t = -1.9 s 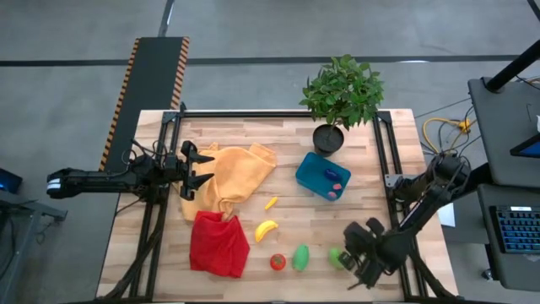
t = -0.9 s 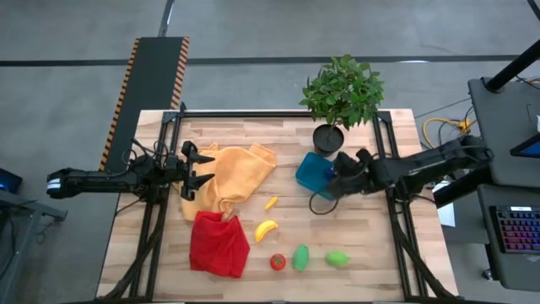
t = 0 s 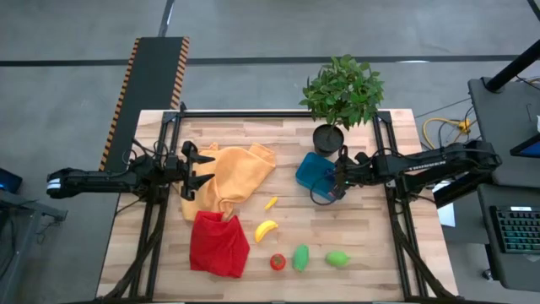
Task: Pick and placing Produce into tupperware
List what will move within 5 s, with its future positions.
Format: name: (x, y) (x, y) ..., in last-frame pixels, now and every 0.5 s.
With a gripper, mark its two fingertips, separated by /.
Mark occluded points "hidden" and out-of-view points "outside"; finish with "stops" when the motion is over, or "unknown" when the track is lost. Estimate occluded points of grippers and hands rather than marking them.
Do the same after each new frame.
small pink radish: hidden (331, 183) (321, 180) (320, 177) stops
robot's right gripper: (336, 177)/(339, 174) (335, 178)/(340, 173) (329, 186)/(334, 179) (312, 229)/(306, 217) (306, 238)/(298, 215) (319, 260)/(314, 236) (339, 277)/(340, 254) (336, 270)/(339, 250) (336, 266)/(337, 246) stops

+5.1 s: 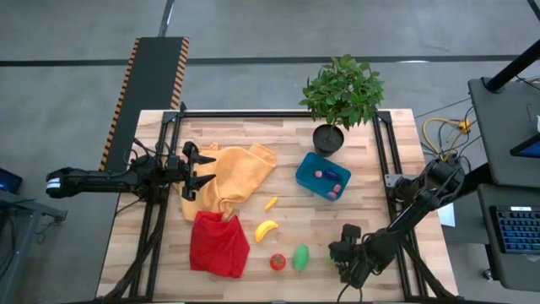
light green lime: (337, 258) (337, 258) (336, 258) (320, 222) (321, 188) (327, 174) (330, 174) (330, 178) (329, 182) stops
robot's right gripper: (337, 264)/(338, 246) (334, 263)/(335, 246) (333, 260)/(334, 247) (314, 227)/(318, 215) (313, 188)/(320, 177) (321, 176)/(327, 167) (324, 179)/(330, 170) (325, 184)/(331, 175) (321, 185)/(329, 172) (306, 199)/(307, 182) (302, 225)/(300, 207)

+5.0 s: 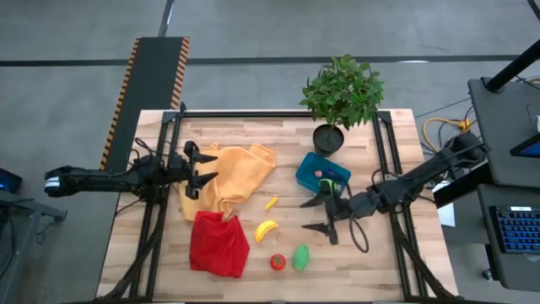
small yellow corn: (271, 203) (271, 203) (271, 203) (271, 203) hidden hidden hidden hidden hidden hidden (306, 183)
robot's left gripper: (217, 158)/(218, 172) (223, 153)/(223, 167) (262, 167)/(263, 180) (272, 178)/(275, 190) (275, 188)/(282, 197) (270, 192)/(278, 201) (269, 195)/(277, 203) (270, 198)/(278, 207) (271, 202)/(273, 205) (279, 205)/(279, 205) (303, 186)/(303, 186)
robot's right gripper: (302, 225)/(300, 207) (300, 223)/(298, 204) (312, 197)/(314, 179) (318, 191)/(321, 174) (319, 189)/(322, 173) (319, 190)/(321, 173) (319, 190)/(321, 174) (319, 190)/(321, 174) (319, 190)/(321, 174) (319, 190)/(321, 174) (322, 176)/(328, 162)

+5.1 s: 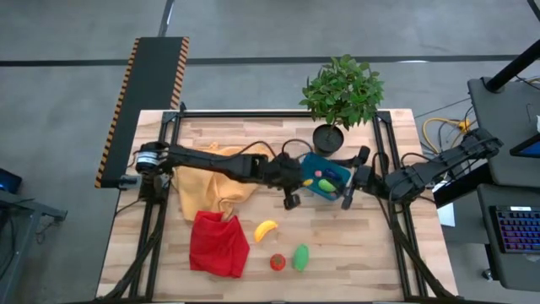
small yellow corn: (306, 183) (317, 165) (318, 171) (316, 172) (316, 175) (316, 179) stops
robot's left gripper: (305, 180)/(305, 180) (316, 165)/(316, 165) (316, 170)/(317, 170) (314, 171)/(314, 171) (318, 171)/(319, 181) (301, 178)/(302, 191) (276, 187)/(277, 200) (280, 198)/(283, 212) (268, 207)/(273, 217) (264, 224)/(270, 235) (259, 226)/(267, 235)

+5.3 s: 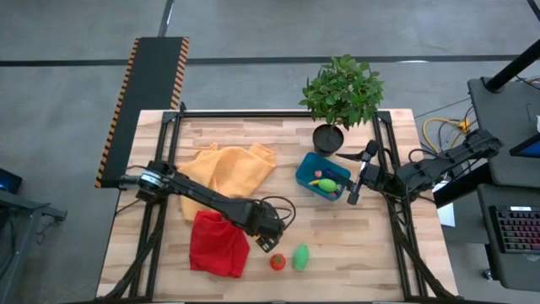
yellow banana: (265, 229) (265, 229) (265, 229) hidden hidden hidden (316, 165) (315, 166) stops
robot's left gripper: (259, 227)/(267, 237) (262, 226)/(270, 236) (261, 227)/(269, 237) (266, 224)/(269, 229) (282, 199)/(285, 205) (310, 165)/(313, 171) (312, 160)/(315, 165) (314, 157)/(318, 166) (312, 168)/(315, 178) (306, 210)/(305, 221) (304, 225)/(302, 237)
robot's right gripper: (330, 170)/(336, 155) (330, 170)/(336, 155) (330, 170)/(336, 155) (330, 170)/(336, 155) (330, 170)/(336, 155) (334, 158)/(342, 145) stops

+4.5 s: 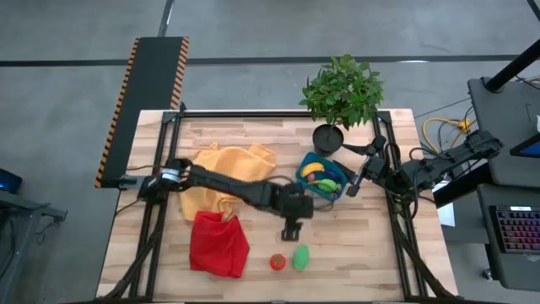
red tomato: (278, 262) (278, 262) (278, 262) (278, 262) hidden hidden hidden hidden hidden hidden (300, 201)
robot's left gripper: (306, 210)/(305, 221) (304, 225)/(302, 237) (292, 237)/(287, 257) (285, 249)/(283, 270) (283, 251)/(283, 272) (282, 252)/(282, 273) (282, 252)/(282, 272) (282, 254)/(281, 268) (282, 254)/(281, 268) (288, 244)/(286, 257) (302, 206)/(299, 219)

